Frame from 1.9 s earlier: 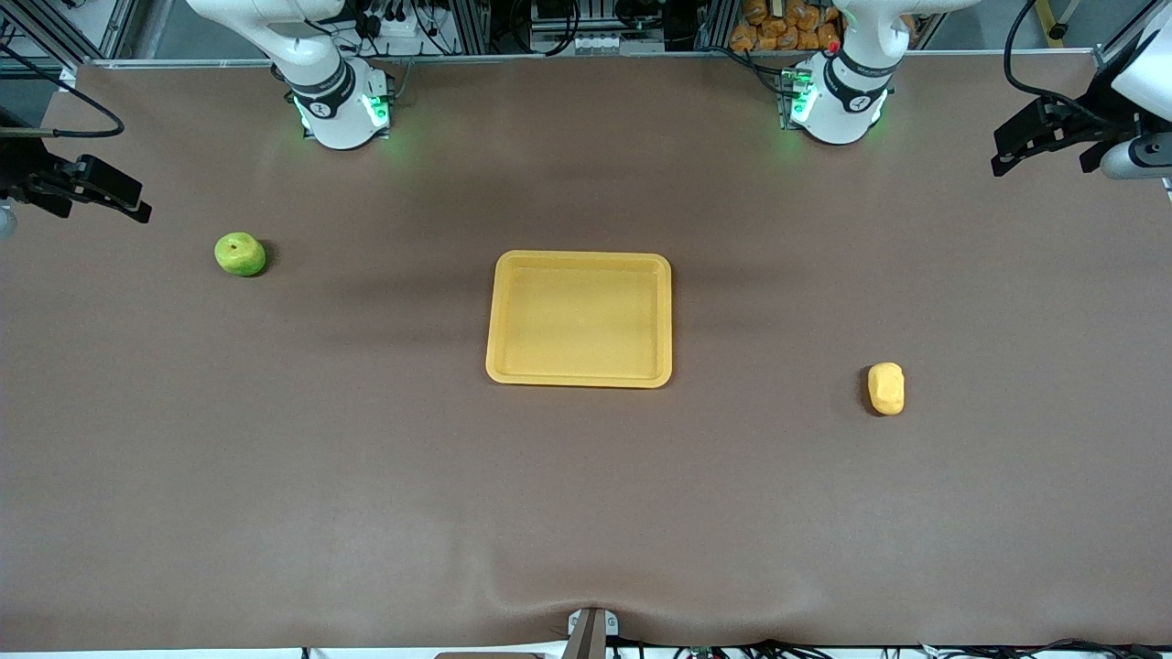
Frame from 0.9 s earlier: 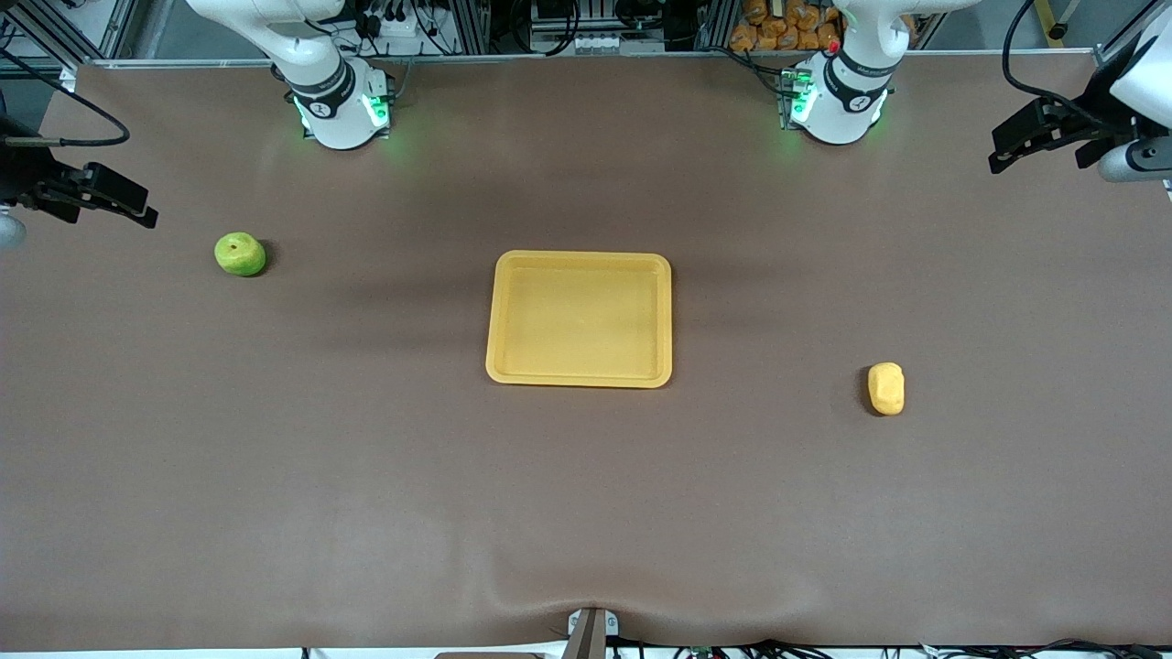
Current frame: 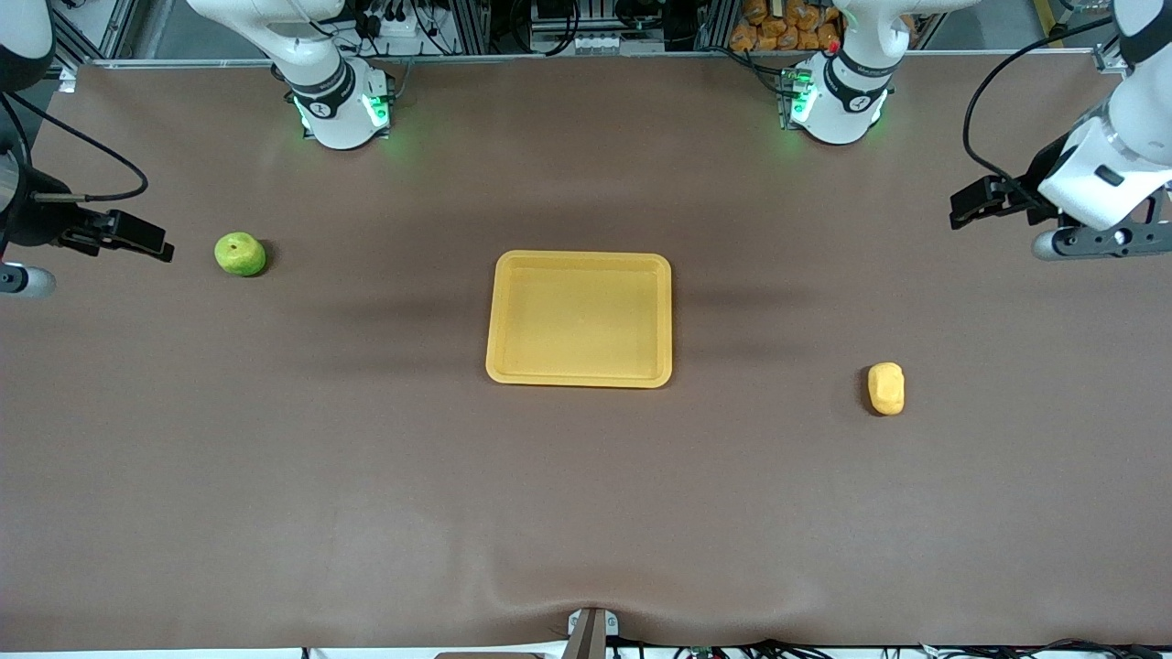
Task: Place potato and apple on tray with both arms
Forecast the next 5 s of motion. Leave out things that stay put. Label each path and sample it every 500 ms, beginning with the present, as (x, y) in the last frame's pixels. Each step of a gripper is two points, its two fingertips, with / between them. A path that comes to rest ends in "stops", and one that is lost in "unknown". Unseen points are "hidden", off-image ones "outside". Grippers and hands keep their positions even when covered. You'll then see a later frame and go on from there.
robot's left gripper: (959, 229)/(1032, 223) (942, 264)/(1010, 259) (925, 308)/(987, 303) (909, 330)/(968, 325) (889, 356)/(943, 352) (885, 380)/(936, 377) (884, 394)/(932, 391) (879, 396)/(924, 393) (877, 397)/(918, 394) stops
robot's right gripper: (102, 250)/(169, 255) (99, 265)/(162, 273) (102, 276)/(162, 284) (110, 275)/(166, 285) (126, 274)/(178, 286) (139, 270)/(188, 283) (158, 266)/(203, 276) (179, 259)/(223, 268) (176, 254)/(223, 262) (191, 249)/(236, 256) (205, 249)/(249, 255)

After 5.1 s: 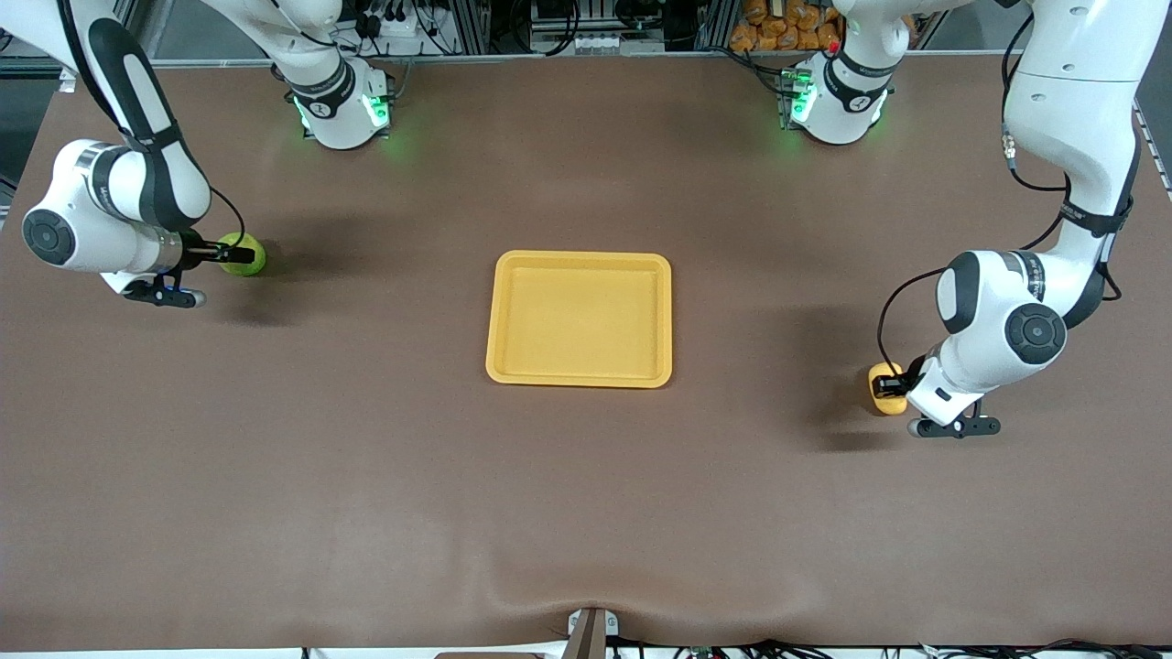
green apple: (240, 254) (240, 254) (240, 254) (238, 253) (236, 254) (223, 268) (210, 287) (208, 299) (232, 304) (264, 304) (298, 304)
yellow potato: (888, 388) (883, 388) (864, 386) (798, 368) (731, 351) (692, 337) hidden hidden hidden hidden hidden
robot's left gripper: (882, 397)/(908, 395) (877, 397)/(902, 396) (857, 394)/(882, 394) (792, 377)/(817, 378) (724, 360)/(750, 362) (679, 341)/(705, 345) (649, 341)/(675, 344) (632, 334)/(657, 335) stops
robot's right gripper: (206, 249)/(250, 255) (210, 252)/(253, 258) (209, 250)/(251, 256) (218, 247)/(258, 253) (218, 250)/(256, 256) (205, 263)/(244, 268) (191, 284)/(232, 289) (190, 296)/(232, 301) (210, 301)/(251, 307) (245, 298)/(286, 305) (277, 299)/(319, 306)

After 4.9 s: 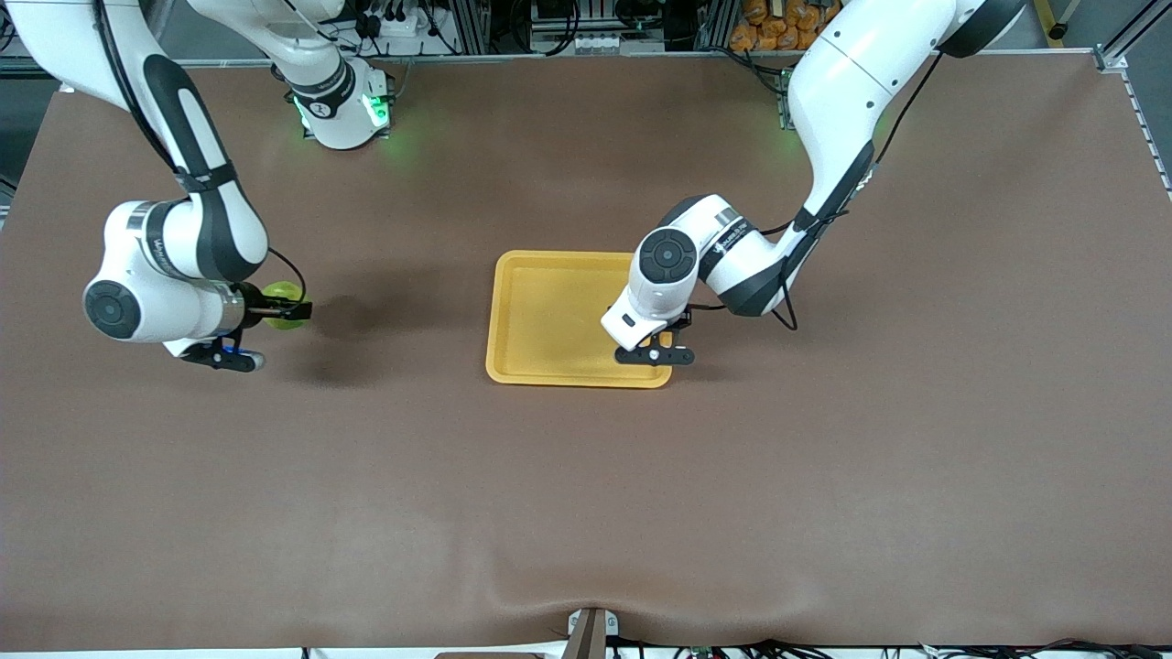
green apple: (284, 306) (332, 301) (381, 297) (438, 293) (479, 294) (497, 300) (515, 306) (526, 312) stops
robot's left gripper: (631, 332)/(657, 332) (628, 339)/(675, 340) (644, 354)/(695, 353) (716, 357)/(774, 352) (795, 344)/(861, 337) (841, 327)/(911, 316) (874, 307)/(946, 293) (915, 282)/(991, 271) (927, 261)/(1005, 250) (960, 252)/(1039, 242) (971, 226)/(1051, 215)
robot's right gripper: (265, 300)/(306, 307) (302, 296)/(344, 305) (363, 287)/(404, 301) (425, 274)/(465, 293) (475, 282)/(512, 302) (512, 287)/(547, 309) (514, 295)/(547, 318) (511, 295)/(548, 321) (506, 289)/(546, 314) (475, 292)/(519, 318) (436, 323)/(482, 353)

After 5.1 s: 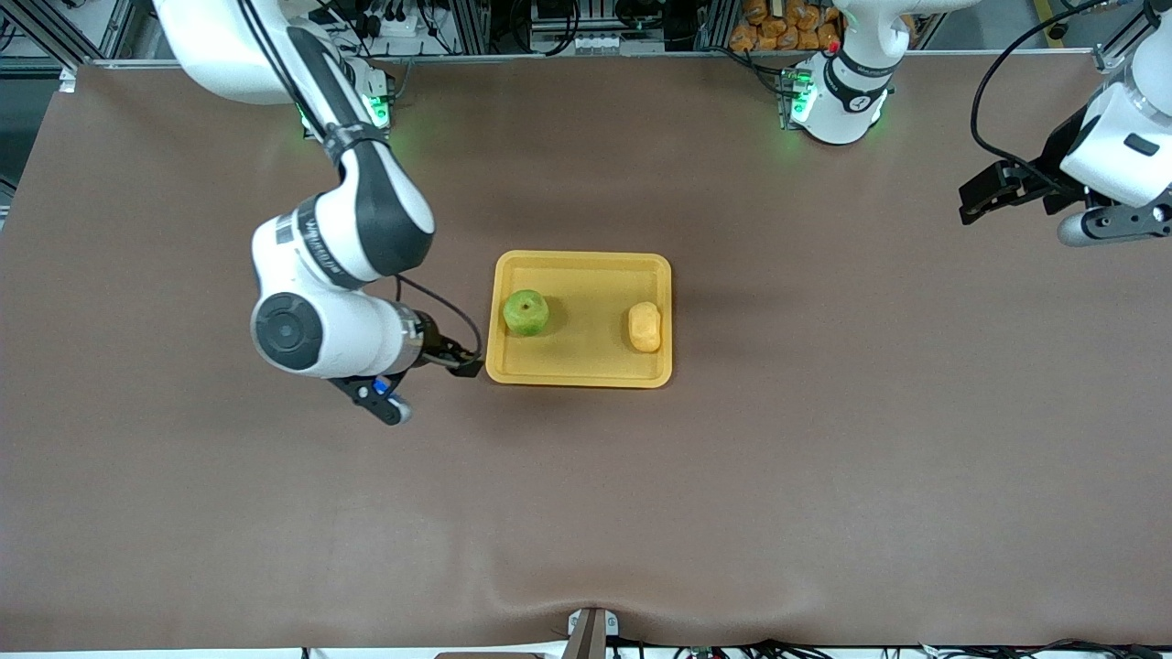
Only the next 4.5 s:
robot's left gripper: (972, 222)/(1051, 211) (975, 196)/(1055, 187) (972, 181)/(1053, 172) stops
robot's right gripper: (429, 325)/(474, 356) (359, 337)/(404, 369) (282, 341)/(335, 368) (193, 326)/(248, 349) (145, 296)/(202, 316) (97, 255)/(162, 270) (70, 227)/(141, 235) (74, 206)/(147, 206) (47, 210)/(128, 203) (47, 210)/(129, 203)

